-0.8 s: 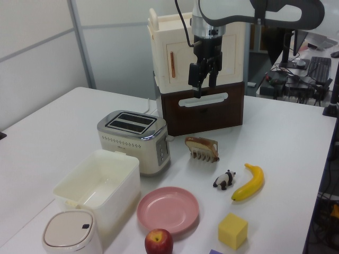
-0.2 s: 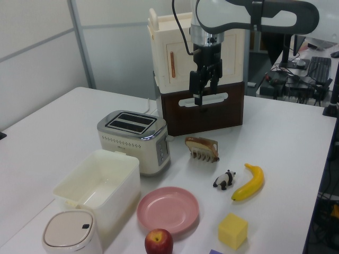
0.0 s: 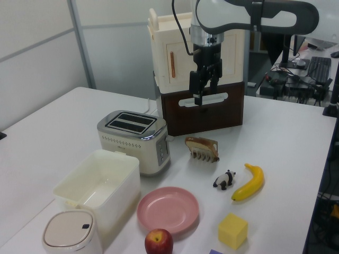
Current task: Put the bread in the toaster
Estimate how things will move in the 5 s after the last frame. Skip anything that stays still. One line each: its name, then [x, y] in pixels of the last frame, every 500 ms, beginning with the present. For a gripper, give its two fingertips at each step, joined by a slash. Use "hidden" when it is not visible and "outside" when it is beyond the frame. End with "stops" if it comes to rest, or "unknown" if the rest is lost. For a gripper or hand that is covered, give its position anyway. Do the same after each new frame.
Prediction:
slice of bread: [202, 149] [202, 149] [202, 149] [202, 149] [202, 149] [201, 150] [201, 145] [198, 118] [168, 97] [139, 94] [131, 106]
gripper: [213, 94]/[199, 105] [208, 104]/[195, 118] [206, 125]/[195, 138] [207, 132]/[196, 145] [206, 135]/[194, 149] [202, 144]/[200, 146] [203, 138]/[201, 141] [202, 110]/[201, 111] [180, 88]/[178, 89] [146, 88]/[145, 89] [137, 105]/[135, 106]

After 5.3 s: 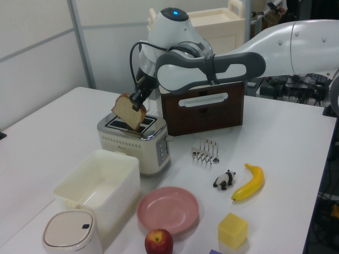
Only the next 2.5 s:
slice of bread: [130, 112] [132, 118] [130, 121] [127, 129] stops
gripper: [137, 108]/[135, 109] [140, 116]/[138, 118] [143, 115]/[137, 121] [148, 110]/[134, 124] [182, 92]/[168, 107] [201, 80]/[185, 91]

